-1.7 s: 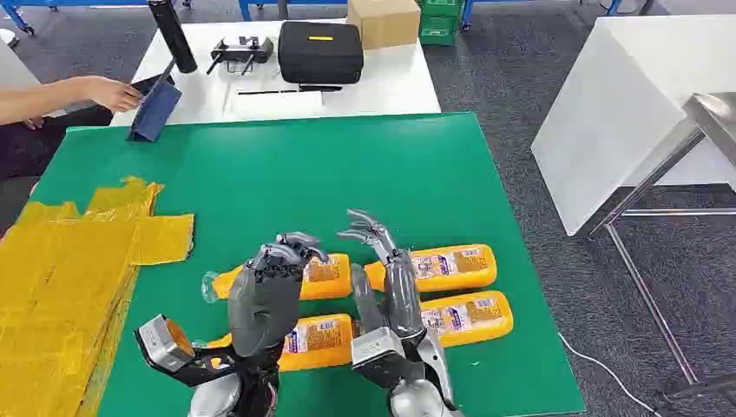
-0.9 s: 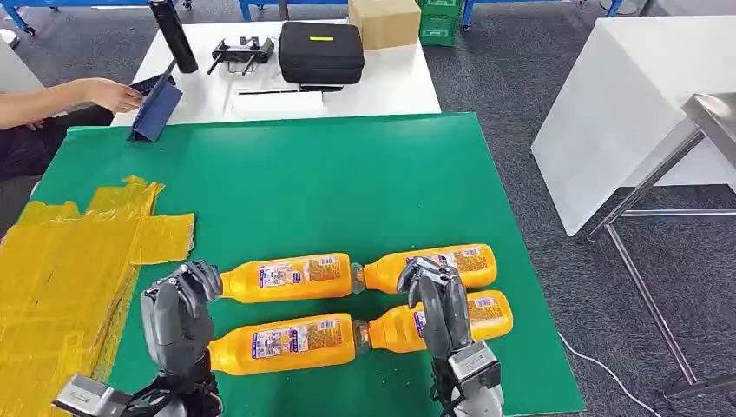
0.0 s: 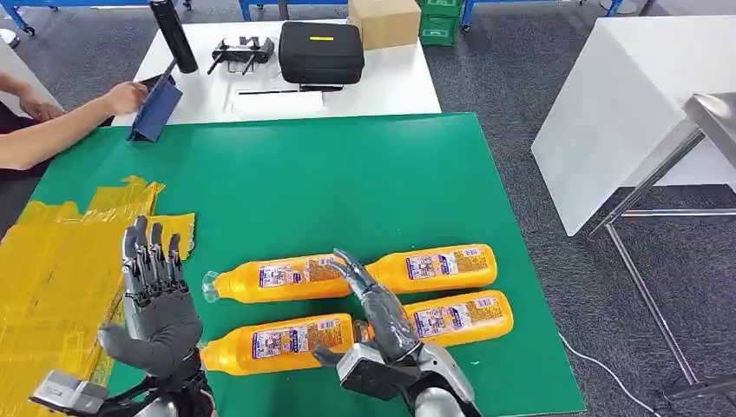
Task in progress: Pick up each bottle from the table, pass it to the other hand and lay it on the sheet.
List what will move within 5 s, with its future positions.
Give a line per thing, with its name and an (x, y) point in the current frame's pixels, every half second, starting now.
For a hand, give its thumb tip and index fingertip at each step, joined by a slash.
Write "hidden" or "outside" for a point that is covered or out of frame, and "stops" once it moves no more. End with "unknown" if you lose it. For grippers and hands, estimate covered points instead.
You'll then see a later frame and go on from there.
orange detergent bottle: (276, 344) (276, 344) (275, 345) (274, 346) (273, 348) (273, 350) (255, 333) (279, 305) (278, 306) (266, 315) (255, 323)
left robot hand: (102, 333)/(128, 229) (99, 326)/(127, 223) (99, 319)/(129, 218) (105, 311)/(136, 214) (110, 304)/(142, 210) (112, 299)/(143, 207) (22, 356)/(29, 292) (24, 340)/(34, 278) (133, 336)/(128, 262) (221, 344)/(198, 260) (238, 350)/(213, 264)
right robot hand: (316, 354)/(323, 262) (298, 364)/(287, 294) (286, 371)/(265, 316) (281, 371)/(264, 322) (277, 371)/(262, 328) (276, 372)/(260, 330) (276, 376)/(263, 311) (289, 357)/(296, 285) (291, 360)/(295, 284) (287, 369)/(283, 291) (279, 378)/(269, 301)
human hand on the left: (63, 111)/(51, 120) (67, 114)/(54, 123) (70, 117)/(57, 126) (71, 119)/(59, 129) (72, 122)/(62, 131) (72, 122)/(62, 131) (74, 119)/(64, 129) (70, 117)/(61, 126) (69, 116)/(60, 126) (70, 116)/(61, 125) (76, 113)/(65, 123)

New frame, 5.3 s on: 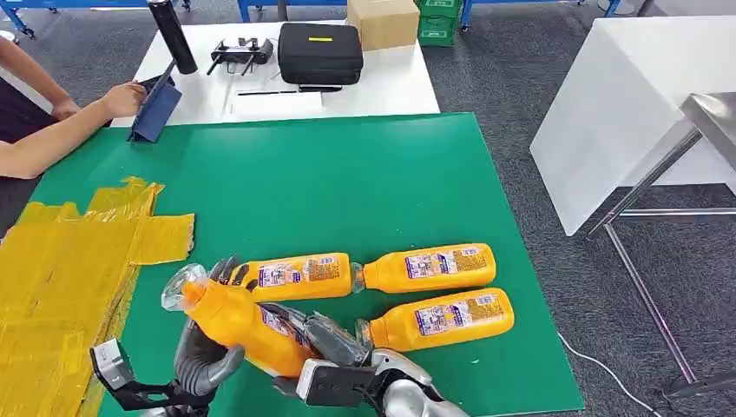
orange detergent bottle: (248, 328) (244, 330) (224, 325) (134, 298) (93, 288) (122, 294) (123, 302) (110, 292) (113, 269) (116, 265) (116, 283)
left robot hand: (240, 348)/(221, 262) (241, 342)/(224, 280) (227, 336)/(205, 279) (161, 304)/(111, 261) (144, 290)/(98, 251) (179, 297)/(175, 247) (175, 307)/(179, 260) (160, 297)/(167, 247) (163, 271)/(169, 221) (182, 255)/(179, 204) (210, 241)/(191, 179)
right robot hand: (275, 381)/(260, 304) (273, 384)/(255, 304) (281, 381)/(267, 300) (321, 350)/(323, 270) (348, 319)/(354, 245) (348, 273)/(348, 206) (339, 241)/(331, 178) (326, 271)/(317, 209) (318, 311)/(305, 246) (311, 315)/(301, 255) (307, 312)/(300, 258)
human hand on the right: (137, 84)/(146, 91) (136, 83)/(146, 90) (123, 90)/(133, 100) (66, 150)/(63, 164) (45, 172)/(37, 187) (46, 171)/(38, 186) (47, 170)/(39, 185) (46, 170)/(39, 185) (40, 168)/(43, 176) (34, 163)/(51, 163) (38, 153)/(55, 158)
human hand on the left: (81, 109)/(69, 120) (81, 112)/(71, 121) (82, 112)/(73, 122) (88, 116)/(82, 126) (92, 118)/(86, 128) stops

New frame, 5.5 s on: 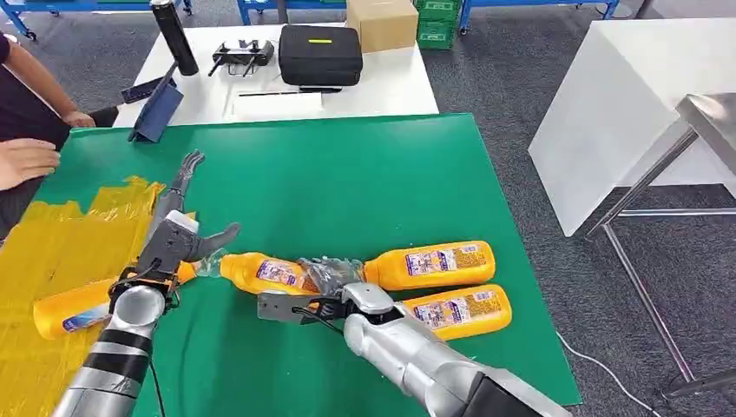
orange detergent bottle: (116, 301) (117, 312) (119, 318) (108, 295) (83, 200) (132, 128) (167, 101) (175, 95) stops
orange detergent bottle: (282, 276) (294, 216) (272, 211) (224, 250) (142, 347) (137, 357) (130, 352) (84, 318) (48, 324) (71, 354) (78, 332)
left robot hand: (238, 227)/(202, 154) (137, 299)/(126, 227) (109, 342)/(105, 265) (125, 355)/(112, 272) (140, 372)/(121, 284) (139, 379)/(119, 314) (143, 370)/(104, 312) (117, 330)/(48, 287) (76, 353)/(37, 285) (121, 363)/(120, 313) (117, 354)/(117, 282)
right robot hand: (302, 309)/(299, 262) (304, 276)/(324, 221) (289, 280)/(310, 218) (265, 313)/(270, 245) (217, 388)/(192, 318) (216, 392)/(192, 325) (232, 381)/(219, 301) (285, 342)/(291, 260) (346, 334)/(347, 255) (397, 343)/(397, 266) (428, 346)/(420, 268)
human hand on the right: (41, 143)/(59, 153) (83, 240)/(65, 263) (94, 276)/(81, 312) (89, 273)/(75, 312) (78, 203)/(77, 218) (116, 146)/(150, 153) (153, 122)/(182, 122) (152, 114)/(178, 127) (127, 136)/(144, 139) (129, 134)/(145, 136) (135, 137)/(148, 138)

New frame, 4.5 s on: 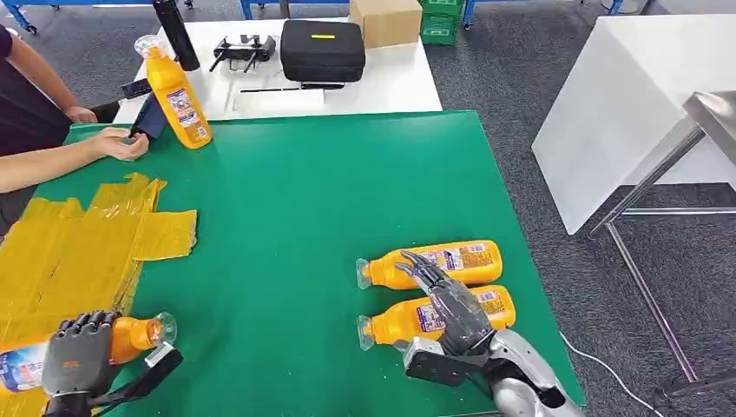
orange detergent bottle: (71, 354) (78, 332) (97, 304) (97, 311) (97, 317) (97, 319) (79, 299) (57, 273) (63, 185) (105, 118) (127, 107)
orange detergent bottle: (440, 317) (439, 317) (440, 318) (450, 321) (459, 324) (463, 325) (398, 292) (315, 251) (230, 303) (178, 351) (178, 356)
left robot hand: (121, 363)/(120, 313) (117, 354)/(117, 282) (129, 355)/(128, 288) (143, 344)/(138, 275) (162, 334)/(149, 264) (198, 328)/(164, 259) (212, 343)/(176, 260) (220, 362)/(189, 263) (222, 375)/(190, 270) (223, 382)/(188, 283) (220, 386)/(184, 314)
right robot hand: (397, 343)/(397, 266) (428, 346)/(420, 268) (444, 358)/(443, 287) (459, 353)/(459, 291) (472, 349)/(474, 295) (476, 348)/(481, 298) (411, 330)/(421, 275) (327, 307)/(343, 246) (268, 350)/(265, 286) (236, 387)/(220, 320) (236, 389)/(229, 321)
human hand on the right: (129, 134)/(145, 136) (135, 137)/(148, 138) (133, 137)/(148, 138) (134, 137)/(148, 138) (122, 154)/(132, 157) (60, 239)/(52, 253) (41, 250)/(30, 278) (34, 242)/(22, 286) (57, 189)/(72, 216) (99, 143)/(133, 156) (120, 134)/(148, 145)

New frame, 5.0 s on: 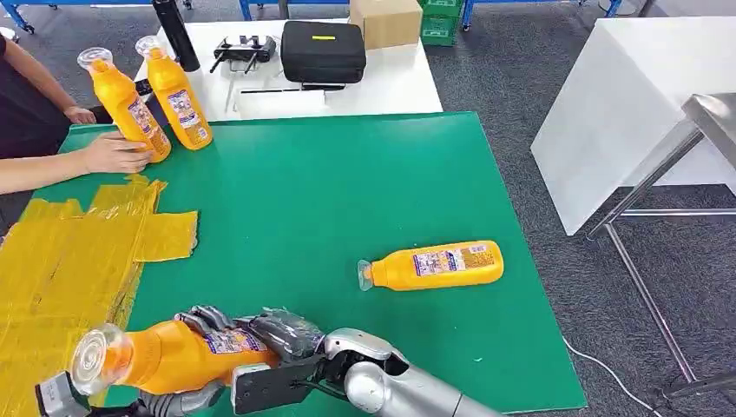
orange detergent bottle: (178, 356) (186, 347) (161, 310) (76, 327) (83, 339) (114, 294) (117, 305) (109, 301) (98, 294) (62, 161) (65, 125)
orange detergent bottle: (434, 266) (434, 266) (434, 266) (434, 266) (434, 266) (434, 266) (437, 272) (430, 270) (421, 266) (344, 270) (281, 266)
left robot hand: (220, 386)/(184, 314) (222, 373)/(184, 306) (190, 332)/(140, 280) (103, 346)/(87, 299) (115, 359)/(122, 303) (140, 335)/(143, 274) (174, 318)/(151, 254) (169, 310)/(158, 247) (154, 305)/(164, 244) (133, 373)/(134, 277) (175, 385)/(152, 280)
right robot hand: (236, 389)/(229, 321) (247, 388)/(230, 313) (340, 308)/(330, 238) (442, 283)/(442, 207) (453, 283)/(452, 206) (454, 287)/(452, 221) (471, 300)/(464, 242) (465, 303)/(460, 249) (453, 304)/(452, 252) (375, 324)/(380, 259) (319, 330)/(324, 258)
human hand on the right: (120, 134)/(148, 145) (125, 136)/(145, 144) (127, 131)/(141, 142) (117, 132)/(127, 142) (121, 134)/(131, 143) (121, 135)/(131, 144) (115, 132)/(125, 140) (103, 192)/(98, 210) (89, 267)/(64, 297) (67, 180)/(82, 196) (63, 150)/(90, 162)

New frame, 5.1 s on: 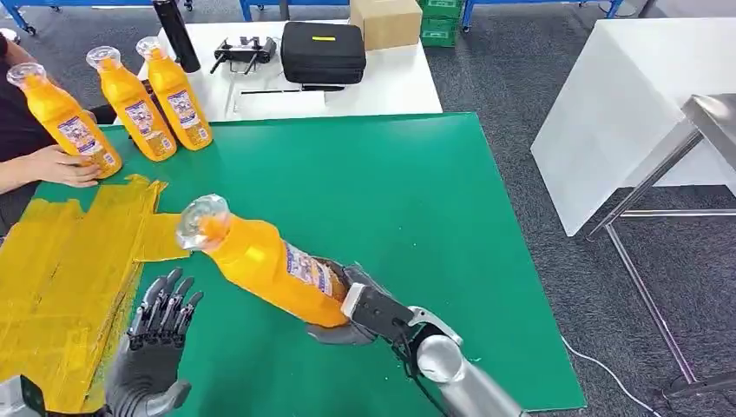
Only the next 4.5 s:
orange detergent bottle: (68, 122) (89, 119) (97, 117) (100, 115) stops
orange detergent bottle: (269, 265) (248, 272) (160, 329) (140, 343) (137, 344) (156, 326) (175, 307) (111, 307) (81, 331) (90, 306)
left robot hand: (186, 385)/(159, 279) (193, 387)/(168, 278) (211, 380)/(182, 274) (210, 379)/(181, 279) (204, 379)/(176, 287) (194, 359)/(171, 282) (184, 338)/(165, 276) (119, 335)/(97, 284) (101, 351)/(88, 303) (102, 346)/(87, 285)
right robot hand: (308, 331)/(314, 258) (294, 335)/(299, 264) (247, 377)/(234, 301) (232, 389)/(217, 313) (225, 394)/(212, 318) (244, 388)/(233, 304) (262, 382)/(254, 290) (296, 365)/(293, 268) (307, 355)/(302, 258) (308, 353)/(302, 256)
human hand on the right: (63, 147)/(91, 159) (83, 144)/(110, 155) (89, 143)/(118, 154) (90, 138)/(108, 151) (89, 131)/(94, 147) (80, 131)/(90, 144) stops

